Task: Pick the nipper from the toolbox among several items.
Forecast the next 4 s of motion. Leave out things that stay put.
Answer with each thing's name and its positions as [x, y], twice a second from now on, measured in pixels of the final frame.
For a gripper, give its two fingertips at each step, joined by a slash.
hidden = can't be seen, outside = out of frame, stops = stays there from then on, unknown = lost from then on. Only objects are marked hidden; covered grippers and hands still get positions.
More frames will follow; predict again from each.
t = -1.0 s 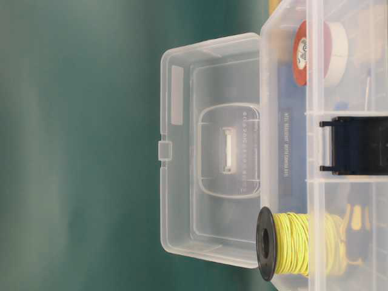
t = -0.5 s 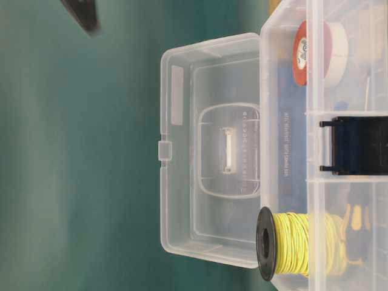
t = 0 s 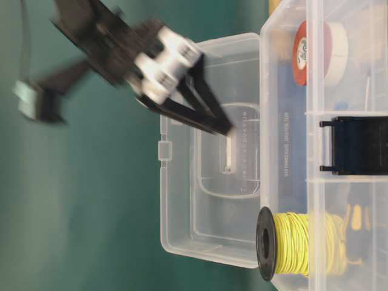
blue-handled nipper pliers: [343, 142] [343, 142] [344, 148] [235, 143] [205, 130] hidden hidden hidden hidden
black robot gripper: [227, 135]/[232, 131] [332, 154]/[335, 148] [344, 156]/[347, 153] [229, 145]/[234, 140] [190, 129]/[197, 122] outside outside outside [221, 56]/[244, 25]

